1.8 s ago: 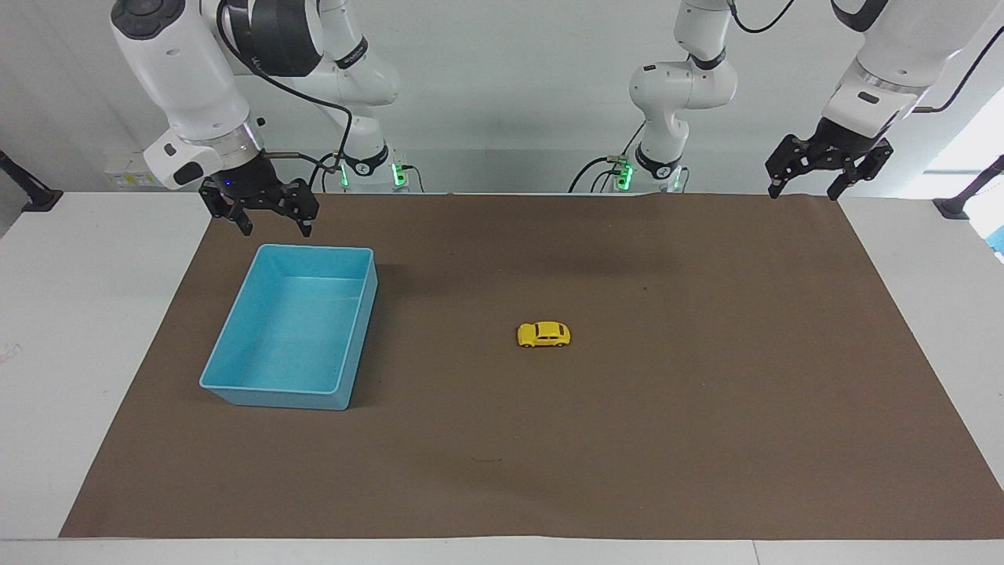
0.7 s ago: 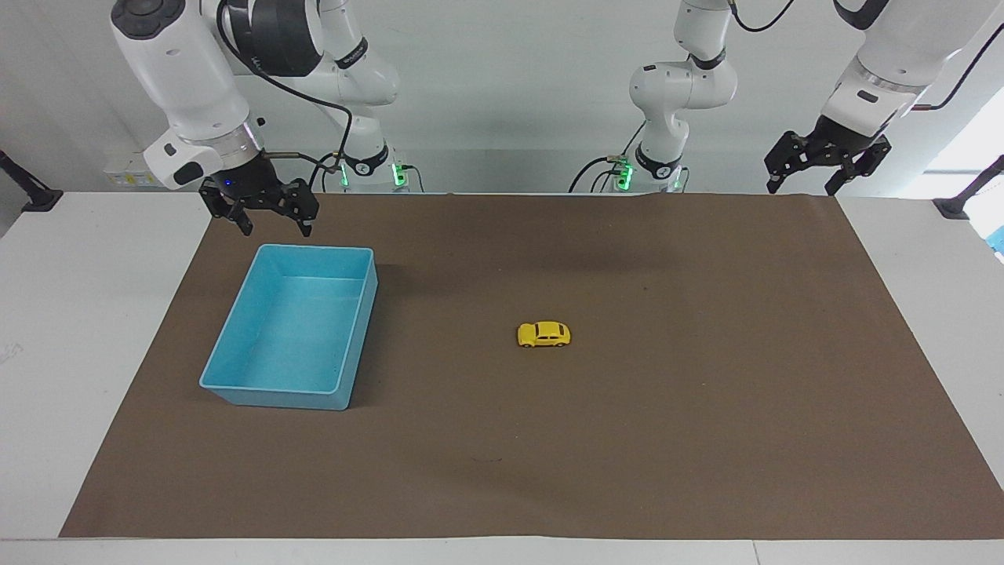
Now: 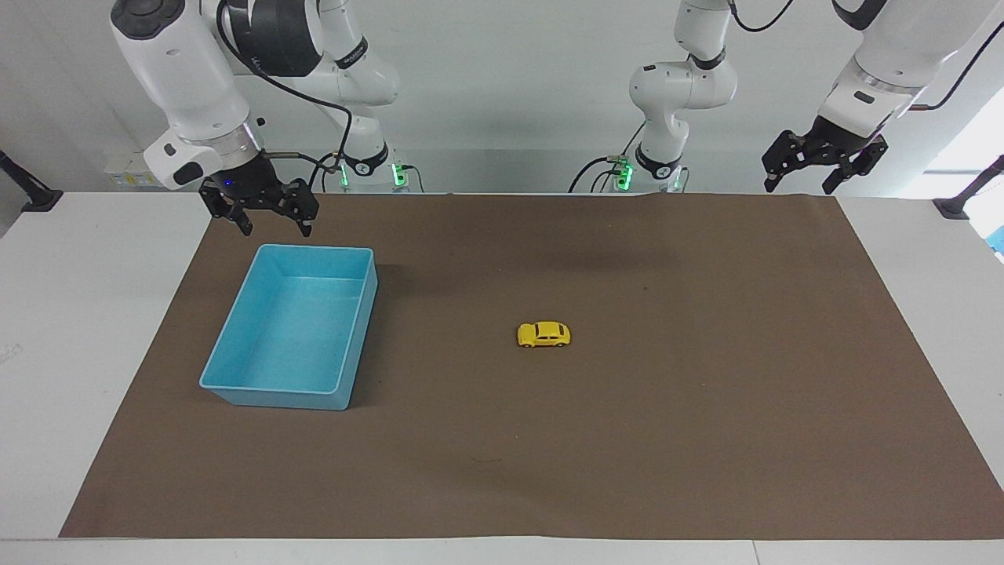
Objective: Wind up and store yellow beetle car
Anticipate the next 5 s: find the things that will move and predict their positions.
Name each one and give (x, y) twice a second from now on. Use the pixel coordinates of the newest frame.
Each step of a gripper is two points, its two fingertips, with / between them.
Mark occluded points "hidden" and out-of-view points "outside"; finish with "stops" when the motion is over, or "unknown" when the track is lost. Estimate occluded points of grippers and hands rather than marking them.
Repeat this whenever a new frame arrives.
robot's left gripper: (771, 187)/(825, 188) (771, 187)/(819, 177) (768, 192)/(806, 173) (764, 192)/(792, 166) (756, 203)/(766, 167) (694, 245)/(692, 207) (631, 263)/(625, 226) (589, 304)/(580, 267) (568, 327)/(561, 290) (546, 348)/(539, 311) (545, 352)/(537, 315)

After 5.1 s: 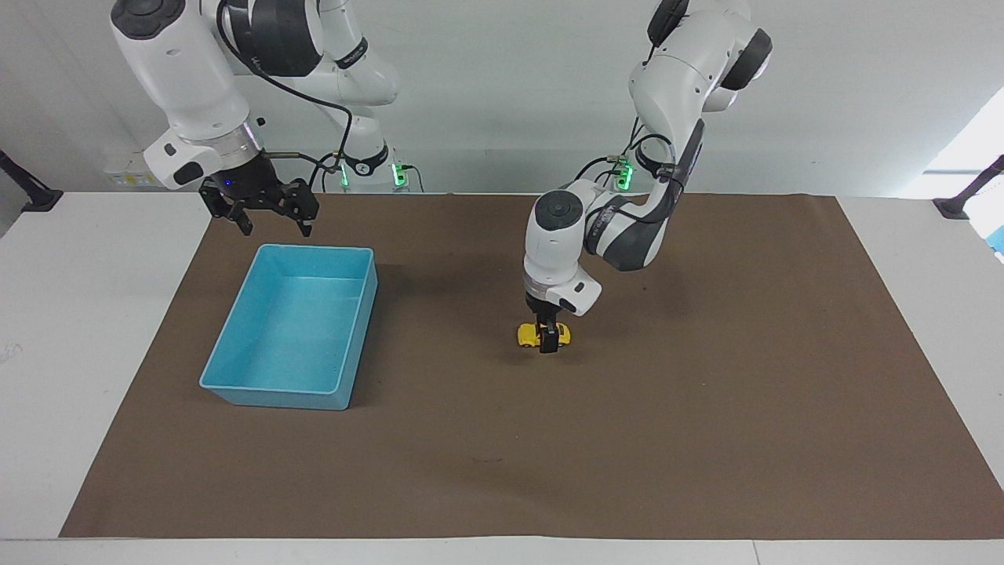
yellow toy beetle car: (543, 334) (543, 334) (543, 336) (548, 336) (561, 336) (595, 337) (614, 341) (599, 341) (523, 341) (389, 341) (389, 341)
robot's left gripper: (546, 352)/(538, 315) (549, 352)/(541, 317) (547, 346)/(544, 328) (554, 346)/(551, 329) (588, 347)/(583, 330) (616, 348)/(611, 331) (627, 359)/(618, 335) (637, 360)/(622, 322) (636, 361)/(621, 323) (636, 364)/(624, 324) (630, 357)/(629, 317)

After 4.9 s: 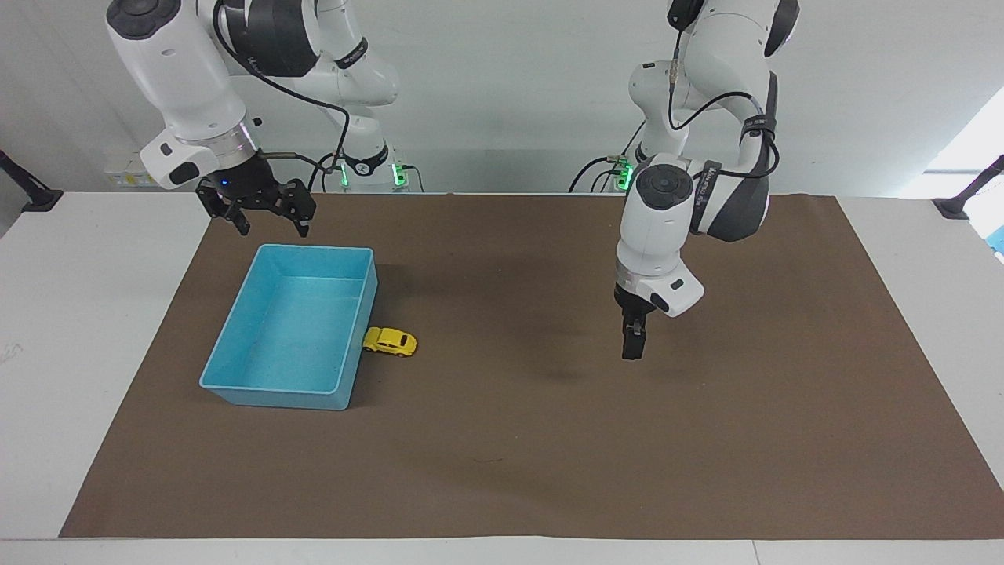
robot's left gripper: (630, 359)/(627, 319) (629, 348)/(643, 312) (639, 336)/(665, 305) (662, 328)/(696, 301) (692, 325)/(730, 302) (725, 312)/(771, 297) (738, 288)/(788, 280) (755, 250)/(809, 246) (773, 206)/(830, 205) (778, 199)/(835, 199) (775, 198)/(831, 200)
robot's right gripper: (248, 230)/(302, 232) (248, 228)/(301, 234) (271, 224)/(312, 244) (290, 224)/(318, 255) (327, 237)/(336, 276) (362, 266)/(361, 308) (385, 287)/(381, 327) (393, 304)/(389, 341) (395, 309)/(392, 344) (392, 315)/(388, 349) (395, 324)/(390, 354)

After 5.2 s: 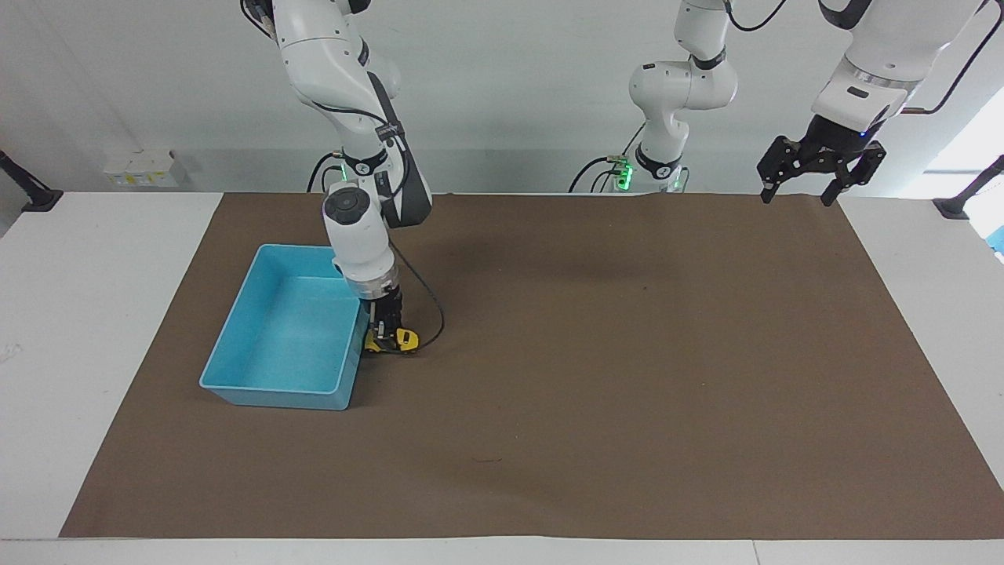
yellow toy beetle car: (391, 341) (394, 338) (409, 327) (404, 303) (371, 292) (338, 293) (319, 293) (294, 295) (288, 306) (295, 315) (301, 319)
robot's right gripper: (397, 332)/(394, 350) (397, 330)/(394, 348) (416, 318)/(417, 336) (407, 291)/(415, 308) (372, 280)/(383, 294) (335, 281)/(350, 291) (302, 277)/(321, 284) (277, 280)/(299, 283) (285, 298)/(307, 300) (293, 308)/(313, 308) (294, 311)/(314, 311)

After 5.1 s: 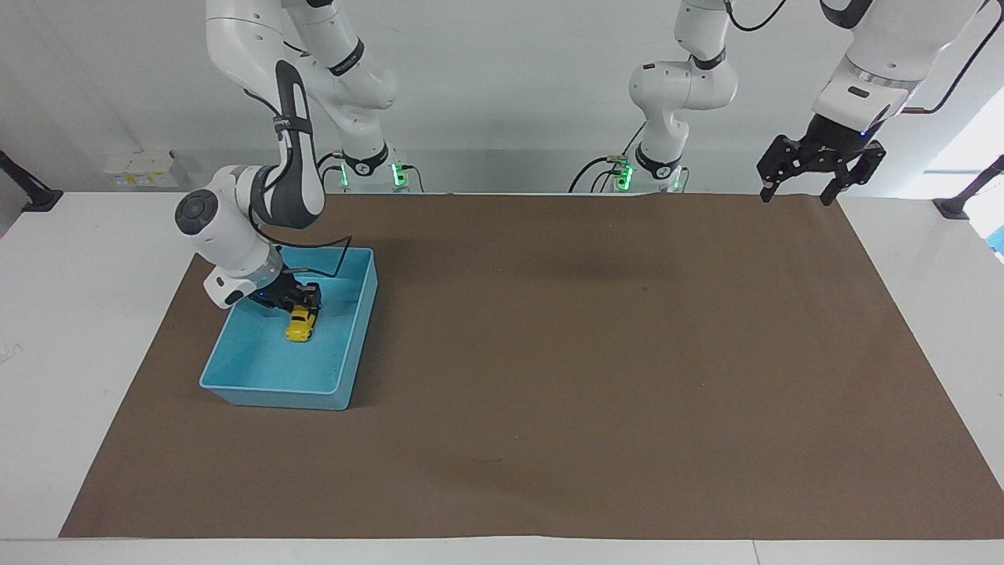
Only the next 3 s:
robot's right gripper: (295, 311)/(314, 311) (298, 312)/(321, 311) (279, 314)/(321, 312) (263, 299)/(310, 301) (254, 271)/(304, 276) (241, 235)/(293, 241) (225, 215)/(279, 220)

